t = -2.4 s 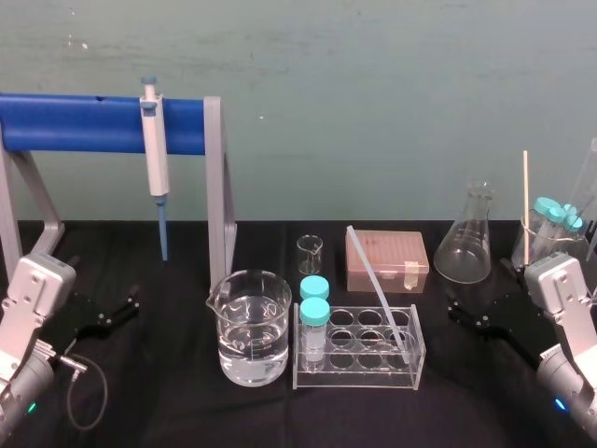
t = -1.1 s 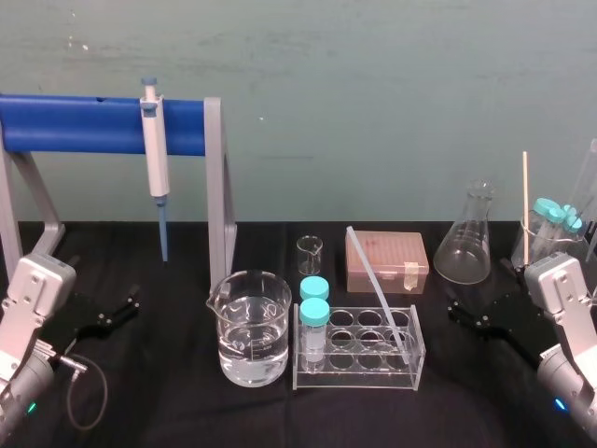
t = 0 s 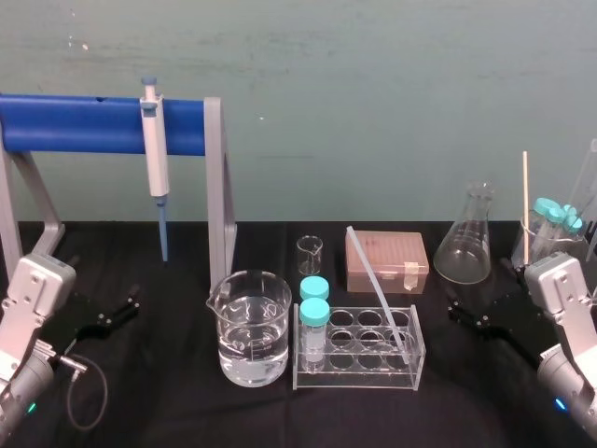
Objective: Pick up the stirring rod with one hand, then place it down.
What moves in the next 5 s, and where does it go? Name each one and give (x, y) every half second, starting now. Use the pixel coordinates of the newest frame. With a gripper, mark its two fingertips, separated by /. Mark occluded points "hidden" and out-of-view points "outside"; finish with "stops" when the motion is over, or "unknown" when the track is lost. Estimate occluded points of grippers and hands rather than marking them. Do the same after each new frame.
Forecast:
robot's right gripper: (448, 288)/(499, 262) (435, 271)/(486, 242) (398, 262)/(444, 227) (368, 257)/(408, 221) (350, 254)/(385, 220) (341, 263)/(373, 233) (340, 266)/(371, 235) (340, 265)/(371, 236) (347, 258)/(364, 241) (357, 252)/(360, 249) (357, 252)/(360, 249)

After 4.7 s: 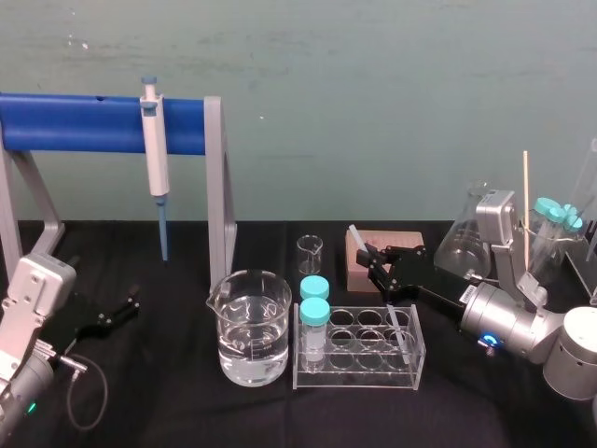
translucent white stirring rod: (382, 294) (382, 292) (382, 258) (405, 248) (427, 239) (443, 237) (446, 243) stops
robot's right gripper: (357, 252)/(360, 249) (358, 251)/(361, 248) (359, 216)/(363, 213) (382, 171)/(386, 167) (418, 179)/(423, 176) (432, 200)/(437, 197) stops

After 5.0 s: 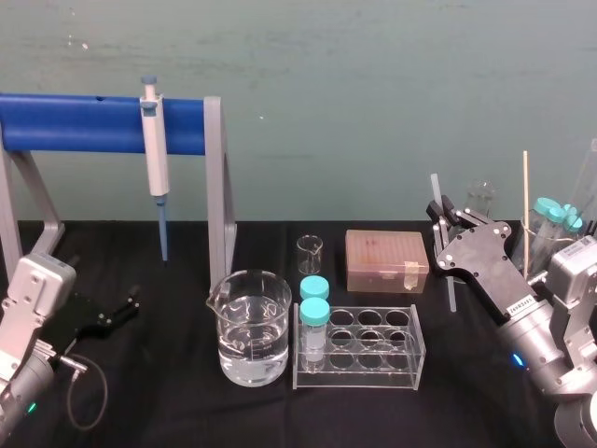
translucent white stirring rod: (445, 243) (445, 243) (445, 243) (445, 243) (434, 243) (416, 246) (397, 253) (381, 259) (380, 268) (382, 277) (382, 278)
robot's right gripper: (432, 201)/(437, 199) (432, 201)/(437, 199) (432, 201)/(437, 199) (432, 201)/(437, 199) (426, 202)/(432, 199) (394, 206)/(399, 203) (374, 214)/(379, 211) (362, 222)/(367, 219) (363, 232)/(367, 229) (364, 238)/(368, 235) (365, 238)/(369, 235)

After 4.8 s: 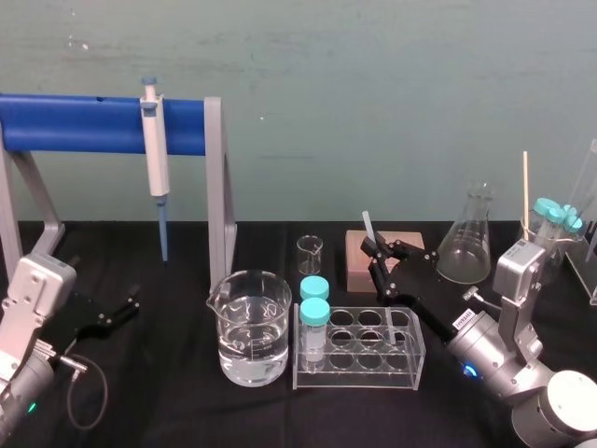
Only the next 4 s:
translucent white stirring rod: (382, 278) (382, 278) (380, 288) (379, 296) stops
robot's right gripper: (365, 238)/(369, 236) (365, 239)/(369, 236) (355, 241)/(374, 228) (345, 248)/(383, 221) (347, 245)/(390, 215) (418, 202)/(471, 187) (442, 246)/(494, 239) (442, 252)/(493, 246) (441, 252)/(493, 246)

